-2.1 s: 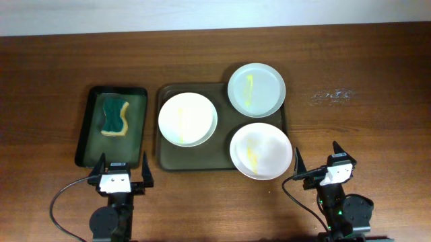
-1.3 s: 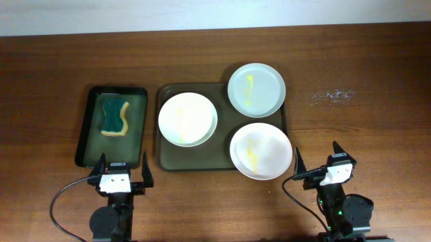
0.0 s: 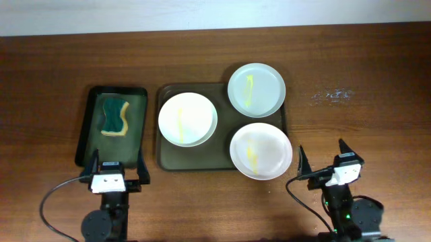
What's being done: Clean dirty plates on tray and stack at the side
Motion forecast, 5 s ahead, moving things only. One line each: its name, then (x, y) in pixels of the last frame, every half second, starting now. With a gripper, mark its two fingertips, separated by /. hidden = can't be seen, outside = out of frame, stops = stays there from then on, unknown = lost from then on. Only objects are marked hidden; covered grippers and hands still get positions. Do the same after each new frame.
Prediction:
green and yellow sponge: (115, 117) (115, 117) (115, 117) (115, 117) (115, 117) (115, 118) (116, 118) (120, 114) (145, 98) (186, 118) (193, 134)
cream white plate: (188, 119) (188, 119) (188, 119) (188, 119) (188, 119) (188, 119) (188, 119) (189, 120) (191, 120) (194, 123) (195, 125)
robot's left gripper: (99, 150)/(139, 148) (85, 117)/(129, 117) (110, 80)/(147, 83) (71, 93)/(106, 87) (85, 101)/(113, 96) (89, 101)/(111, 99) (111, 120)/(122, 119) (118, 119)/(118, 119) (149, 92)/(149, 92) (187, 115)/(187, 115) (200, 133)/(200, 133)
robot's right gripper: (300, 147)/(336, 139) (298, 122)/(335, 112) (275, 93)/(299, 91) (211, 102)/(227, 101) (213, 117)/(220, 116) (216, 119)/(216, 119) (216, 119)/(216, 119) (215, 120)/(218, 120) (217, 120)/(218, 120) (222, 119)/(222, 119) (225, 118)/(225, 118)

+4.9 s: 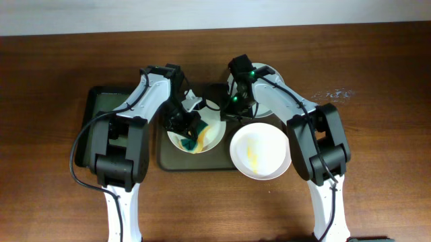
green and yellow sponge: (194, 136) (190, 123) (201, 111) (195, 124) (195, 125) (198, 117) (184, 104) (164, 101) (161, 94) stops
cream white plate: (196, 126) (192, 120) (191, 117) (188, 125) (188, 124) (189, 118) (189, 118) (190, 125) (202, 118) (205, 101) (225, 98)
robot's left gripper: (197, 140)/(197, 140) (192, 107)/(192, 107) (203, 108)/(203, 108) (179, 126)/(179, 126) (184, 107)/(184, 107) (201, 133)/(201, 133) (181, 102)/(181, 102) (166, 99)/(166, 99) (161, 91)/(161, 91) stops
robot's right gripper: (223, 119)/(223, 119) (220, 121)/(220, 121) (217, 125)/(217, 125) (215, 128)/(215, 128) (214, 126)/(215, 126) (215, 128)/(215, 128) (217, 124)/(217, 124) (217, 127)/(217, 127) (232, 116)/(232, 116) (230, 97)/(230, 96) (237, 102)/(237, 102)

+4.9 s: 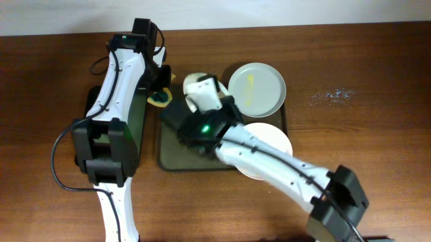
green and yellow sponge: (161, 91) (163, 91) (164, 91) (164, 91) (164, 91) (164, 90) (165, 89) (169, 93) (183, 111) (190, 135) (183, 123)
cream white plate: (205, 100) (303, 87) (326, 119) stops
pale pink plate: (261, 151) (261, 151) (261, 151) (261, 151) (257, 150) (235, 146) (207, 135) (196, 130) (196, 129) (196, 135) (196, 127)
robot's left gripper: (162, 89)/(162, 89) (164, 89)/(164, 89) (166, 89)/(166, 89) (166, 89)/(166, 89) (166, 89)/(166, 89) (166, 88)/(166, 88) (166, 86)/(166, 86) (167, 88)/(167, 88) (170, 103)/(170, 103) (189, 130)/(189, 130) (186, 112)/(186, 112)
robot's right gripper: (232, 98)/(232, 98) (330, 99)/(330, 99) (351, 133)/(354, 135) (298, 134)/(315, 141) (287, 153)/(290, 153) (251, 136)/(251, 136) (222, 133)/(232, 135) (222, 128)/(225, 128) (224, 127)/(224, 127) stops

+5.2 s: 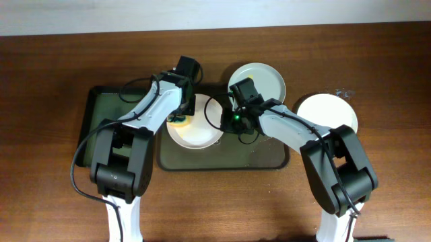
green and yellow sponge: (181, 113) (198, 133) (182, 123) (197, 133) (190, 96) (170, 88) (160, 86) stops
pale pink plate: (195, 122) (196, 128) (193, 130) (195, 129) (196, 118) (194, 122) (201, 131) (211, 122) (224, 101) (215, 114) (211, 127)
robot's left gripper: (177, 110)/(177, 110) (206, 125)/(206, 125) (177, 125)/(177, 125) (205, 137)/(205, 137) (185, 95)/(185, 95) (172, 85)/(172, 85) (161, 84)/(161, 84) stops
robot's right gripper: (224, 126)/(225, 126) (226, 127)/(226, 127) (223, 128)/(223, 128) (224, 128)/(224, 128) (224, 124)/(224, 124) (224, 123)/(227, 124) (231, 134)/(231, 134) (236, 115)/(236, 115) (245, 102)/(245, 102) (239, 114)/(239, 114) (239, 123)/(239, 123)

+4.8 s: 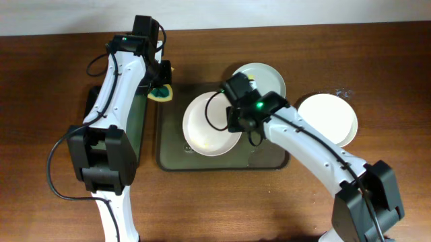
green and yellow sponge: (160, 86) (160, 86) (160, 86) (160, 86) (175, 102) (196, 124) (195, 104) (191, 100) (193, 111) (190, 114) (188, 97)
pale pink plate: (212, 124) (208, 133) (207, 133) (206, 131) (206, 126) (207, 121) (208, 116) (205, 121) stops
robot's left gripper: (161, 83)/(161, 83) (161, 83)/(161, 83) (161, 83)/(161, 83) (161, 83)/(161, 83) (175, 100)/(175, 100) (200, 122)/(200, 122) (197, 98)/(197, 98) (192, 111)/(192, 111) (189, 102)/(189, 102) (193, 122)/(193, 122) (188, 96)/(188, 96)
robot's right gripper: (241, 120)/(241, 120) (231, 134)/(241, 135) (231, 124)/(243, 121) (234, 126)/(235, 126) (234, 127)/(234, 127) (235, 127)/(235, 127) (237, 125)/(237, 125) (233, 128)/(233, 128) stops

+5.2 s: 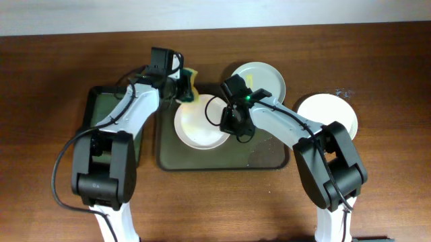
green and yellow sponge: (187, 86) (164, 94) stops
pale pink plate: (203, 122) (200, 128) (223, 117) (224, 98) (230, 116) (318, 98) (326, 119) stops
pale blue plate: (257, 89) (257, 89) (257, 89) (257, 89) (257, 89) (257, 89) (257, 89) (257, 89) (243, 114) (231, 130) (230, 130)
robot's left gripper: (186, 88)/(186, 88) (163, 95)/(163, 95) stops
robot's right gripper: (231, 130)/(231, 130) (228, 135)/(228, 135) (253, 116)/(253, 116) (247, 104)/(247, 104) (255, 111)/(255, 111) (347, 113)/(347, 113) (343, 124)/(356, 134) (280, 96)/(293, 103) (255, 133)/(266, 137) (240, 127)/(260, 127) (256, 124)/(258, 124)

